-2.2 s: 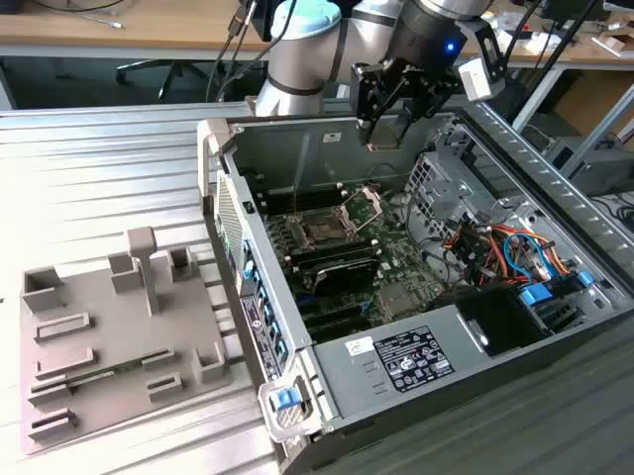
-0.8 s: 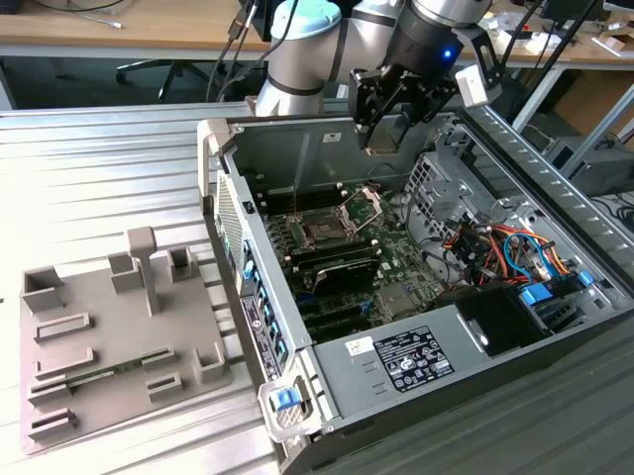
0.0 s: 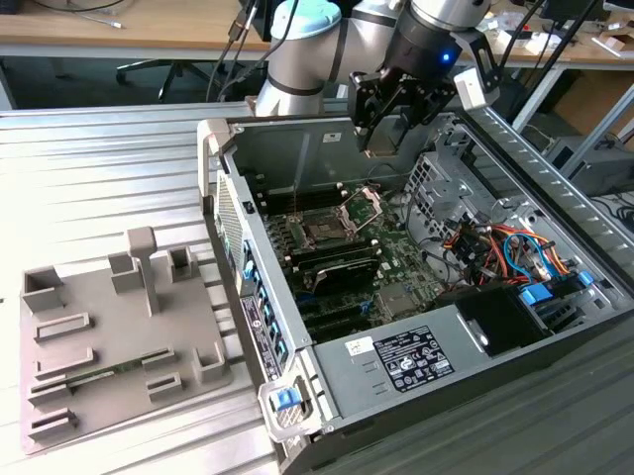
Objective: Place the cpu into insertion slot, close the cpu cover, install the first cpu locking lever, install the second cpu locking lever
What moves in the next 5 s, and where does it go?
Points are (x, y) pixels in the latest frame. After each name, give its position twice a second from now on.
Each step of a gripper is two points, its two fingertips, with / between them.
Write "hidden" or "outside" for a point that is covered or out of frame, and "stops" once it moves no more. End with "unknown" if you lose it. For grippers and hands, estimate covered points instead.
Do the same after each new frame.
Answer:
square silver CPU chip: (380, 144) (380, 146) (380, 148) (379, 149) (379, 150) (378, 152) (378, 154) (377, 155) (377, 157) stops
gripper: (392, 142)/(363, 145) (391, 143)/(363, 146) (391, 144)/(363, 147) (391, 145)/(362, 148) (390, 146)/(362, 149) (390, 148)/(362, 150) (389, 149)/(361, 152) (389, 151)/(361, 154) (389, 152)/(361, 155) (388, 155)/(360, 159) (387, 156)/(360, 160)

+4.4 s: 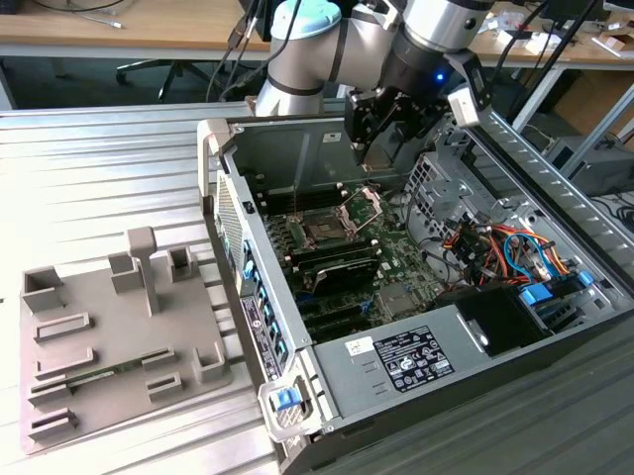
square silver CPU chip: (376, 158) (376, 160) (377, 162) (379, 166) (379, 167) (378, 168) (378, 169) stops
gripper: (388, 154)/(361, 158) (387, 156)/(360, 160) (388, 158)/(361, 163) (389, 162)/(363, 167) (389, 163)/(362, 168) (388, 164)/(362, 169) stops

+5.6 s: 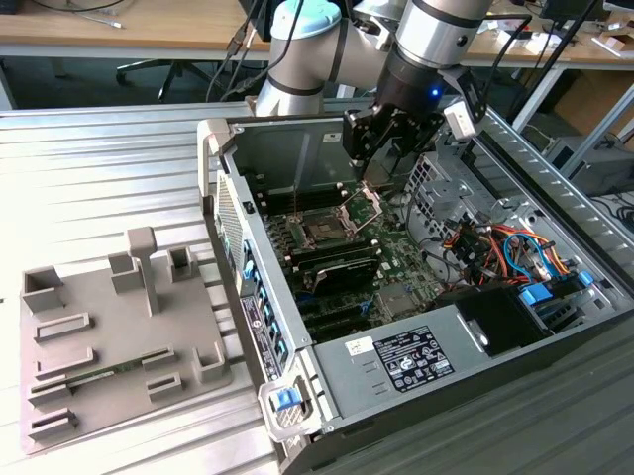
square silver CPU chip: (376, 174) (376, 175) (375, 176) (375, 177) (374, 179) (373, 180) (373, 181) (373, 182) stops
gripper: (386, 169)/(360, 174) (386, 170)/(360, 175) (385, 172)/(359, 177) (385, 173)/(359, 178) (384, 174)/(358, 179) (384, 176)/(358, 181) (383, 177)/(357, 182) (383, 178)/(357, 183) stops

